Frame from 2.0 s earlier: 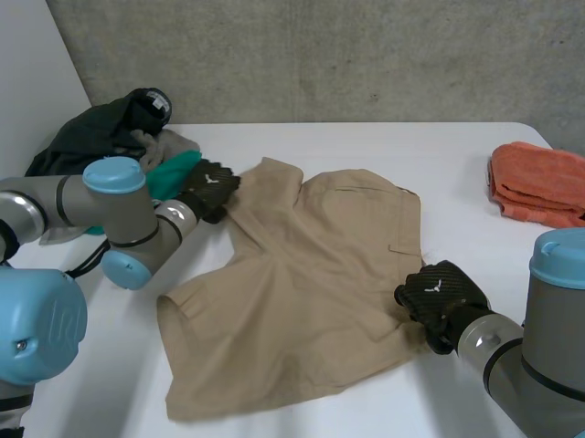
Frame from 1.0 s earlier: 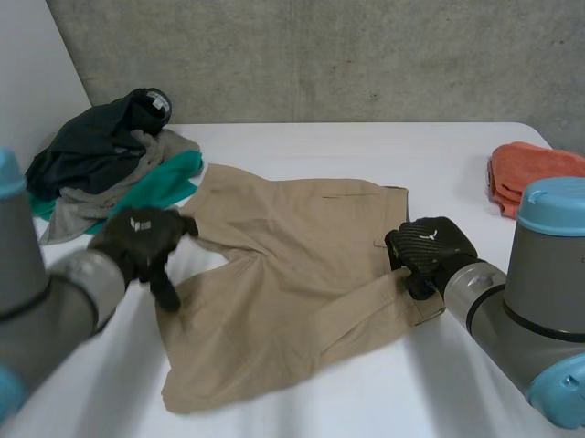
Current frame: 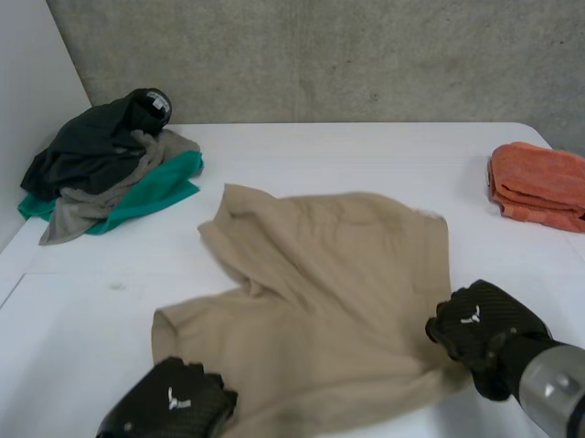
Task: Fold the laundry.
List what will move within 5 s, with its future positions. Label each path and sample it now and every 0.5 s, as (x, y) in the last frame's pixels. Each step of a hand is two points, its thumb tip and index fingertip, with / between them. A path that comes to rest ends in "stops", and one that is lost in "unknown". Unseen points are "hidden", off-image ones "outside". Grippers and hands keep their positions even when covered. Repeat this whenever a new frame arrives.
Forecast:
khaki shorts: (308, 319) (313, 280) (318, 249) (333, 254) (345, 261) (335, 268) (336, 279) (334, 281) (330, 274) (439, 133) (490, 120)
left robot hand: (222, 431)/(234, 405) (237, 295)/(255, 250) (247, 191)/(270, 124) (237, 211)/(263, 127) (229, 221)/(253, 132) (257, 222)/(280, 130) (300, 254)/(325, 170) (310, 224)/(356, 130) (342, 223)/(412, 125) (334, 201)/(404, 96) (337, 190)/(409, 78)
right robot hand: (452, 360)/(431, 331) (433, 271)/(417, 228) (423, 222)/(409, 163) (467, 269)/(448, 212) (412, 263)/(397, 234) (317, 272)/(298, 222) (394, 257)/(375, 175) (387, 302)/(355, 217) (358, 307)/(334, 248) (452, 140)/(445, 93) outside

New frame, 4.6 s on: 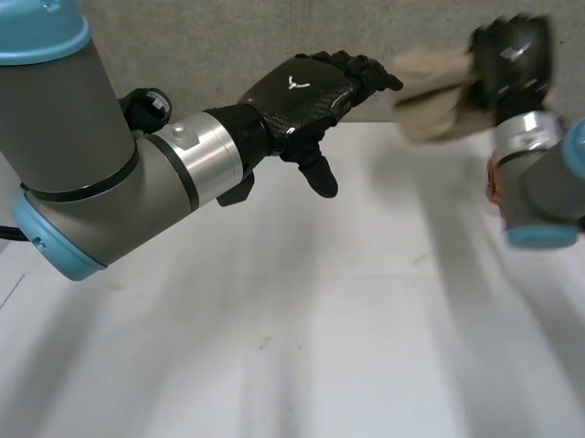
khaki shorts: (466, 98) (496, 126) (527, 154) (545, 171) stops
dark navy shorts: (98, 143) (98, 143) (98, 143) (98, 143) (99, 144) (145, 138) (233, 155) (284, 222) (335, 289) (348, 292) (351, 270)
left robot hand: (331, 193)/(400, 87) (338, 190)/(411, 76) (346, 186)/(421, 66) (252, 151)/(300, 39) (97, 125)/(100, 57) (139, 118)/(144, 91) (217, 96)/(231, 68) (215, 187)/(230, 157) (214, 277)/(228, 245) (224, 233)/(247, 175) (227, 207)/(246, 178)
right robot hand: (476, 99)/(473, 53) outside outside outside (413, 254)/(369, 163) (426, 294)/(385, 207) (439, 278)/(407, 199) (428, 283)/(403, 230) (417, 287)/(399, 261) (448, 262)/(403, 186) (429, 222)/(399, 166)

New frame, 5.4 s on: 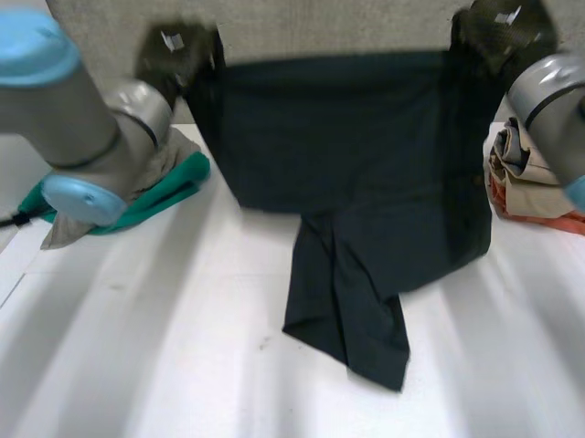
dark navy shorts: (356, 184) (315, 59) (311, 183) (306, 245) (306, 245) (301, 242) (309, 220) (327, 223) (318, 172) (311, 193) (317, 262)
left robot hand: (205, 91)/(220, 68) outside (179, 42)/(192, 13) (185, 103)/(185, 9) (239, 382)/(258, 318) (216, 334)/(231, 285) (182, 259)/(201, 222) (199, 190)/(217, 166) (205, 151)/(219, 121) (213, 235)/(226, 199) (189, 342)/(222, 262)
right robot hand: (472, 69)/(454, 43) outside (451, 58)/(437, 29) (406, 151)/(393, 62) (420, 297)/(388, 254) (410, 273)/(388, 239) (443, 223)/(425, 192) (453, 178)/(433, 149) (432, 138)/(416, 108) (414, 209)/(397, 180) (432, 304)/(414, 275)

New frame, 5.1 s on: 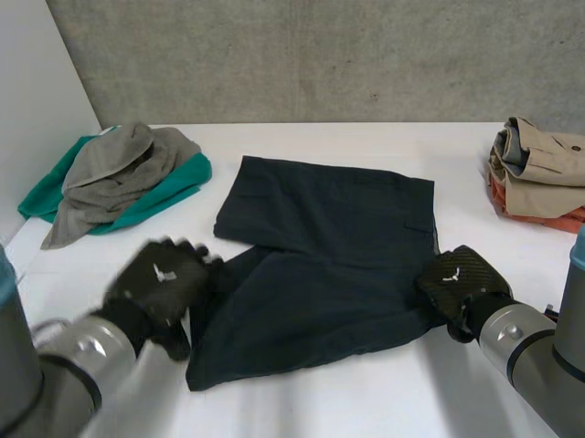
dark navy shorts: (318, 271) (318, 271) (316, 272) (316, 268) (318, 262) (321, 278) (325, 289) (325, 261) (326, 245) (335, 248) (348, 250)
left robot hand: (182, 356)/(219, 265) (192, 294)/(217, 253) (200, 270)/(214, 237) (211, 293)/(228, 252) (223, 329)/(246, 275) (210, 362)/(237, 307) (199, 366)/(227, 313) (218, 258)/(239, 207) (226, 203)/(245, 142) (222, 231)/(247, 155) (213, 224)/(235, 137)
right robot hand: (437, 316)/(419, 287) (431, 324)/(412, 295) (430, 331)/(411, 304) (430, 332)/(410, 306) (430, 332)/(410, 306) (445, 343)/(425, 314) (454, 336)/(435, 305) (427, 247)/(411, 219) (419, 241)/(400, 200) (444, 283)/(425, 246) (310, 242)/(298, 208)

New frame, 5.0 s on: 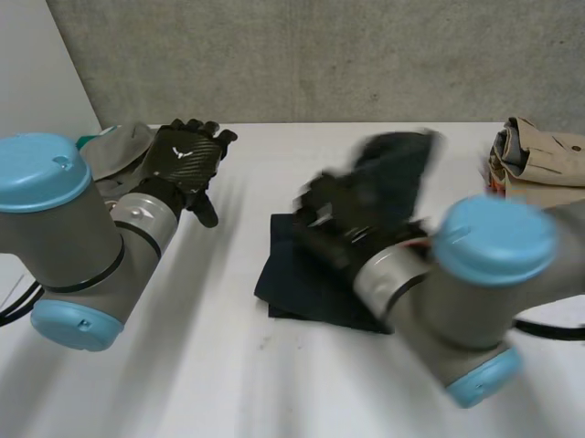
khaki shorts: (545, 171) (545, 171) (545, 171) (545, 171) (545, 171) (544, 177) (544, 185) (543, 190) stops
dark navy shorts: (348, 250) (311, 267) (310, 268) (309, 269) (303, 260) (399, 216) (521, 162) (543, 154) stops
gray towel: (119, 177) (119, 177) (119, 177) (119, 177) (119, 177) (119, 177) (119, 177) (119, 177) (119, 177) (119, 178) (123, 157)
left robot hand: (213, 224)/(235, 137) (223, 163)/(240, 59) (272, 191)/(314, 91) (320, 219)/(388, 122) (324, 228)/(391, 135) (320, 214)/(386, 116) (318, 196)/(384, 89) (336, 194)/(410, 79) (212, 106)/(215, 16) (145, 126)/(143, 70) (131, 103)/(148, 53)
right robot hand: (310, 242)/(298, 208) (336, 202)/(292, 117) (343, 265)/(307, 181) (351, 328)/(322, 245) (340, 297)/(322, 244) outside outside outside (454, 148)/(425, 42) (442, 228)/(406, 135) (446, 276)/(411, 190)

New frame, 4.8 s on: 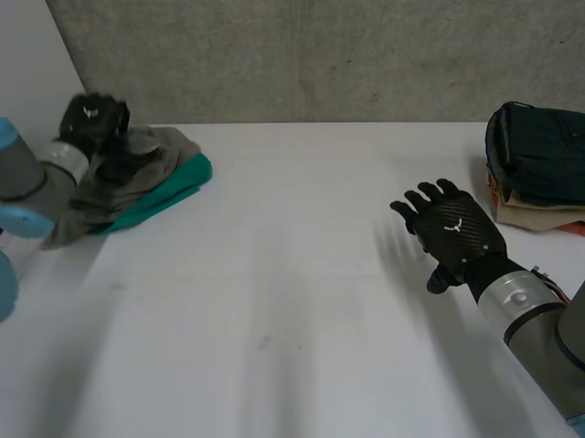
gray towel: (119, 179) (202, 223) (261, 272) (269, 236) (275, 170) (286, 179) (300, 237) (302, 239) (308, 227) (339, 170) (328, 57)
left robot hand: (119, 157)/(127, 123) (264, 175)/(295, 104) (277, 199)/(312, 110) (207, 151)/(233, 78) (175, 98)/(191, 58) (168, 154)/(180, 127) (177, 284)/(190, 255) (233, 254)/(251, 206) (192, 209)/(205, 178) (90, 141)/(102, 114) outside
right robot hand: (432, 288)/(392, 205) (459, 267)/(434, 178) (452, 276)/(416, 187) (431, 223)/(394, 154) (413, 118)/(395, 80) (417, 139)/(405, 111) (435, 244)/(421, 214) (432, 258)/(417, 228) (472, 219)/(453, 186) (571, 137)/(544, 92) outside

